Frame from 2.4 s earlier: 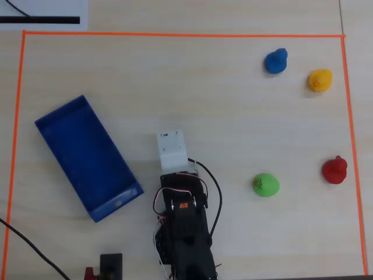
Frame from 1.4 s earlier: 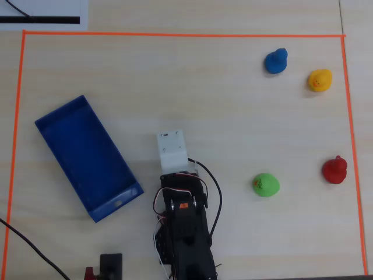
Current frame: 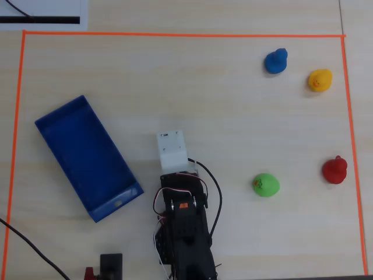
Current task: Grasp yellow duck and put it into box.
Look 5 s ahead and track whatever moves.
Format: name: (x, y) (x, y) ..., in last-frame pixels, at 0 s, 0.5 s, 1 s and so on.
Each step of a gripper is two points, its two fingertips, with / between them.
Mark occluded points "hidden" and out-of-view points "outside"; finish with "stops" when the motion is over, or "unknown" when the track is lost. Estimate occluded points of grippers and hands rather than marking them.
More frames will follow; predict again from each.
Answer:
small black device: hidden hidden hidden hidden hidden hidden hidden hidden (2, 149) (15, 147) (16, 146)
gripper: (179, 174)/(179, 174) (179, 174)/(179, 174) (179, 174)/(179, 174) (182, 151)/(182, 151) (204, 93)/(204, 93) (268, 69)/(268, 69) (293, 76)/(293, 76) (318, 82)/(310, 74) (322, 87)/(311, 73) (332, 81)/(321, 68) (328, 85)/(321, 78)

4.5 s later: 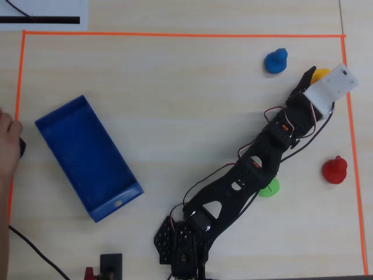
yellow rubber duck: (321, 80) (322, 80) (324, 81) hidden hidden hidden (90, 161) (88, 164) (84, 168) stops
small black device: (15, 147) (16, 146) (5, 136) hidden hidden hidden hidden hidden hidden hidden hidden
gripper: (332, 81)/(321, 68) (328, 85)/(321, 78) (326, 84)/(324, 82) (308, 58)/(307, 55) (216, 100)/(213, 98) (147, 159)/(143, 159) (102, 161)/(98, 161) (88, 155)/(78, 156) (106, 133)/(99, 134) (184, 130)/(184, 130) (179, 162)/(179, 162)

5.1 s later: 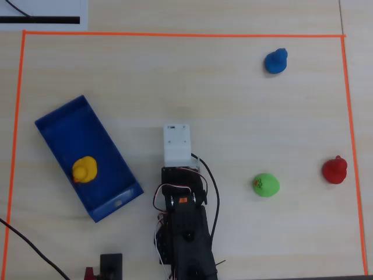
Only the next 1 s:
gripper: (179, 165)/(179, 165) (178, 174)/(178, 174) (178, 174)/(177, 174)

